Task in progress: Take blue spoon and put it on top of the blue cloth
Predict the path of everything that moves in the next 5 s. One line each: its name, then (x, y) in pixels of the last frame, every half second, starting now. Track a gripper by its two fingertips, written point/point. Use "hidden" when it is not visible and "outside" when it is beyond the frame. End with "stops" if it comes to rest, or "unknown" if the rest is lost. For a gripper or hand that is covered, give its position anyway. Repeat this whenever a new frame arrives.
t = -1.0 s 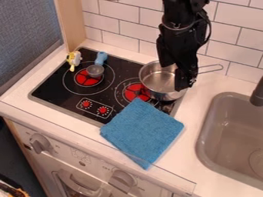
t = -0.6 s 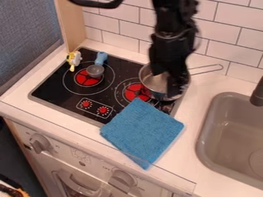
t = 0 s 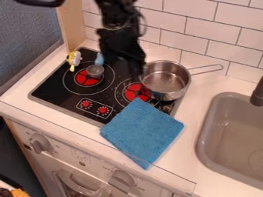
blue-handled spoon with gray bowl: (97, 66) (97, 66) (97, 66) (100, 67) (104, 67) (101, 62) (98, 57) (116, 82) (134, 107) (148, 127) (147, 127)
black robot gripper: (109, 67)/(136, 81) (97, 64)/(124, 74) (85, 61)/(112, 68) (87, 61)/(109, 66) (99, 64)/(112, 68) (96, 60)/(109, 64) (93, 56)/(106, 60) (110, 79)/(124, 84) (128, 102)/(143, 108) (140, 120)/(158, 126) (135, 112)/(161, 120)

